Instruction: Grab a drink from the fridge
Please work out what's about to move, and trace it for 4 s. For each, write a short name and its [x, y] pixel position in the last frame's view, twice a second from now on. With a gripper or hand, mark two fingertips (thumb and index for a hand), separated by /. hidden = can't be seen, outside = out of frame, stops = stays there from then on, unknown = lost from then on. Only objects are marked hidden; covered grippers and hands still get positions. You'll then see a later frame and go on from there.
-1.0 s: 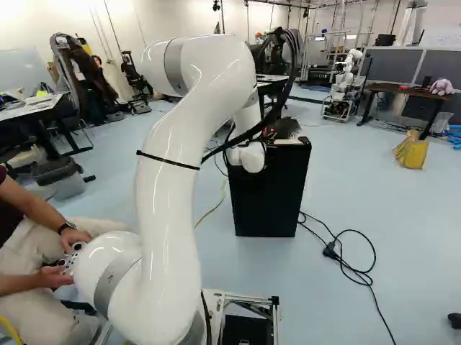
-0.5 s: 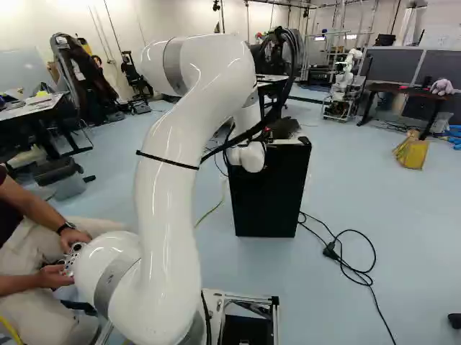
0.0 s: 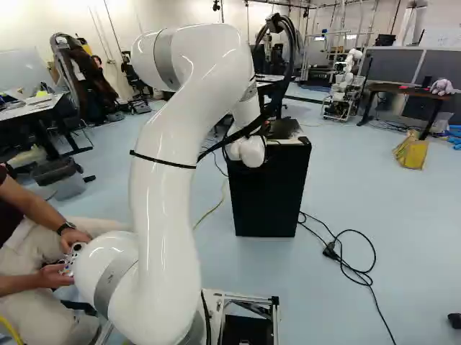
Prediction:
red soda can: [266, 129] [264, 125] [263, 121] [254, 123] [243, 126] [233, 129] [226, 139] [219, 149] [212, 159]
robot gripper: [256, 130]/[275, 130] [255, 127]/[274, 127] [254, 125]/[273, 125] [245, 127]/[264, 127] [235, 130]/[253, 130] [225, 133]/[242, 134] [218, 143]/[235, 144] [211, 153]/[229, 154] [204, 162]/[222, 164]
hand on the right: [68, 252]/[89, 244] [69, 254]/[87, 246] [70, 256]/[85, 248] [69, 256]/[83, 249] [69, 256]/[80, 249] [68, 256]/[78, 249] outside outside outside

